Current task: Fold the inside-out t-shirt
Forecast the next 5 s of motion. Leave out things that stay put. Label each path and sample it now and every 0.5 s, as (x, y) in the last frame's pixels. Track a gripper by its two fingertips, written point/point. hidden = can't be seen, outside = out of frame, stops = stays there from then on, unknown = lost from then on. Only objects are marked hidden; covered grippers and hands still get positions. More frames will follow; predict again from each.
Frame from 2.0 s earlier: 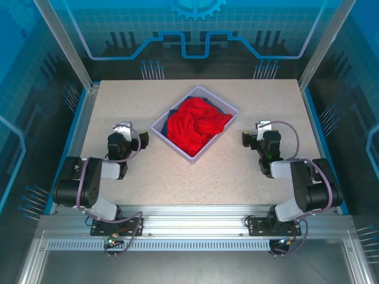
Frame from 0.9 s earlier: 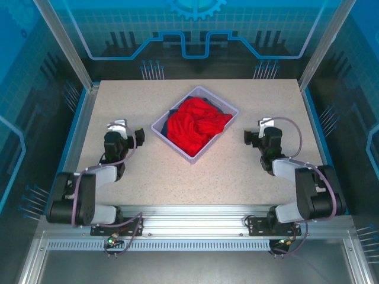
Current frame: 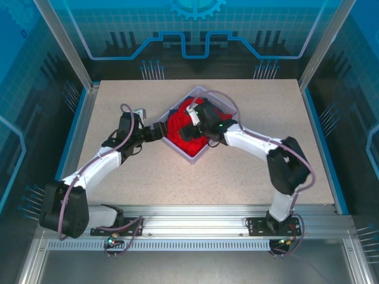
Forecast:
red t-shirt: (195, 125) (194, 120) (246, 103) (250, 111) (253, 120) (256, 128) (250, 130) (247, 130) (244, 131) (231, 129) (195, 126)
lavender plastic basket: (195, 124) (195, 124) (195, 124) (177, 119) (159, 113) (140, 108) (133, 109) (120, 107) (99, 102) stops
navy blue garment: (189, 120) (189, 120) (189, 120) (172, 115) (155, 111) (138, 106) (130, 106) (118, 105) (99, 102) stops
robot's left gripper: (144, 131)/(162, 127) (138, 135)/(156, 130) (141, 131)/(160, 127) (151, 118)/(165, 120) (152, 118)/(154, 119) (104, 120)/(111, 121) (155, 107)/(169, 110) (159, 120)/(170, 121) (131, 109)/(142, 107) (138, 105)/(150, 102) (147, 115)/(159, 112)
robot's right gripper: (183, 132)/(197, 124) (193, 106)/(194, 106) (264, 77)/(265, 76) (271, 98)/(272, 98) (272, 102)/(273, 102) (266, 106)/(268, 106) (238, 115)/(239, 115) (233, 113)/(234, 113) (231, 115)/(232, 115) (211, 116)/(212, 116) (215, 95)/(218, 93)

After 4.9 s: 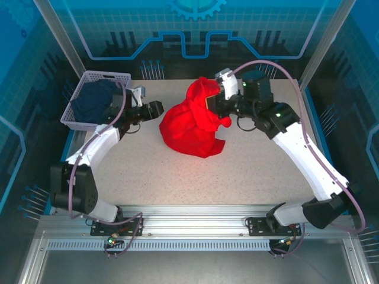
red t-shirt: (195, 121) (195, 145) (195, 150) (198, 132) (207, 92) (207, 106) (204, 119) (202, 131) stops
robot's left gripper: (151, 110)/(162, 107) (147, 130)/(161, 127) (162, 140)/(173, 138) (171, 127)/(171, 127) (132, 66)/(133, 66) (111, 61)/(111, 61) (138, 37)/(138, 37) (162, 75)/(174, 75) (155, 150)/(168, 147) (153, 176)/(166, 173) (186, 162)/(197, 171)
robot's right gripper: (207, 100)/(209, 99) (234, 118)/(246, 116) (206, 137)/(214, 135) (225, 106)/(225, 106) (284, 55)/(284, 55) (307, 59)/(307, 59) (282, 41)/(283, 41) (241, 87)/(253, 86) (241, 150)/(256, 152) (249, 159)/(262, 163) (247, 160)/(257, 163)

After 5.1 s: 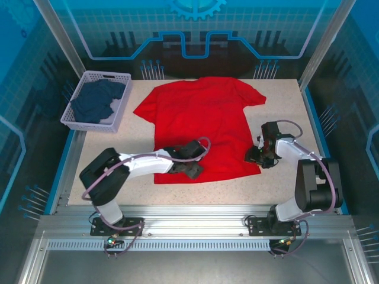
robot's left gripper: (187, 162)/(197, 170) (193, 161)/(194, 161) (192, 154)/(192, 154) (186, 156)/(194, 161) (198, 150)/(207, 162) (204, 147)/(205, 147) (198, 139)/(198, 139) (195, 135)/(195, 135) (202, 123)/(202, 123) (206, 114)/(206, 114) (209, 107)/(210, 107)
robot's right gripper: (247, 161)/(257, 164) (239, 156)/(250, 157) (204, 165)/(215, 159) (210, 153)/(210, 153) (213, 152)/(213, 152) (216, 150)/(228, 147) (197, 181)/(205, 170) (191, 149)/(198, 144) (197, 137)/(205, 133) (191, 132)/(201, 128) (178, 139)/(190, 132)

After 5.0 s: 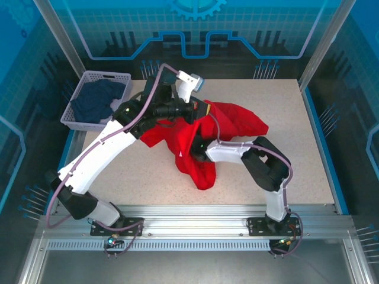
red t-shirt: (201, 135) (198, 127) (195, 125) (197, 124) (203, 126) (202, 122) (195, 116) (193, 120) (205, 127) (203, 119) (201, 124)
robot's left gripper: (209, 107)/(210, 107) (205, 102)/(206, 102) (198, 94)/(199, 94) (184, 77)/(184, 77) (151, 77)/(151, 77) (170, 87)/(170, 87) (159, 91)/(159, 91) (141, 109)/(142, 109) (170, 123)/(183, 122) (188, 124)/(188, 124) (164, 130)/(174, 130)
robot's right gripper: (178, 138)/(190, 132) (190, 130)/(204, 125) (191, 134)/(206, 125) (197, 132)/(201, 130) (202, 138)/(203, 138) (187, 125)/(187, 125) (187, 108)/(187, 108) (214, 82)/(214, 82) (209, 90)/(209, 90) (215, 75)/(215, 75) (213, 82)/(213, 81)

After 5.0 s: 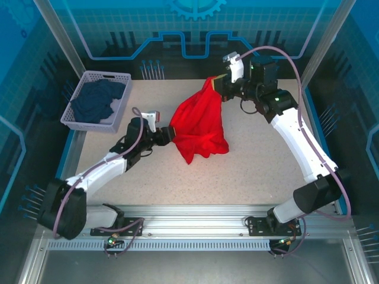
red t-shirt: (201, 124) (207, 134) (201, 117) (196, 109) (188, 141) (199, 120) (193, 147) (195, 151) (195, 151) (200, 148) (199, 146)
robot's left gripper: (164, 130)/(173, 130) (178, 115)/(190, 116) (192, 111)/(192, 111) (157, 76)/(157, 76) (160, 116)/(160, 116) (157, 89)/(158, 89) (160, 148)/(161, 148) (163, 155)/(175, 155) (188, 168)/(196, 170) (205, 163)/(205, 163) (206, 124)/(206, 124)
robot's right gripper: (213, 81)/(213, 81) (214, 100)/(214, 100) (218, 100)/(218, 100) (242, 79)/(243, 79) (234, 131)/(234, 131) (245, 100)/(245, 100) (204, 182)/(204, 181) (205, 158)/(212, 154) (212, 151)/(216, 150) (215, 116)/(215, 116) (219, 124)/(231, 121)

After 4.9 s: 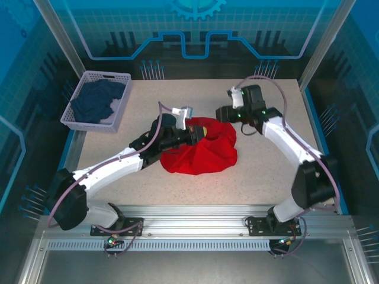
red t-shirt: (199, 147) (197, 143) (197, 140) (225, 121) (228, 141) (215, 156) stops
robot's left gripper: (206, 131)/(206, 131) (202, 113)/(203, 113) (200, 107)/(200, 107) (188, 80)/(188, 80) (177, 104)/(177, 104) (180, 113)/(180, 113) (180, 115)/(180, 114) (162, 113)/(164, 113) (173, 133)/(184, 137) (194, 144)/(201, 150) (204, 138)/(206, 138)
robot's right gripper: (218, 114)/(229, 112) (201, 171)/(214, 161) (200, 159)/(206, 157) (267, 88)/(268, 88) (243, 115)/(246, 114) (202, 153)/(208, 145) (197, 142)/(198, 140) (205, 132)/(205, 132) (206, 135)/(206, 135) (209, 133)/(209, 133) (210, 134)/(210, 134)

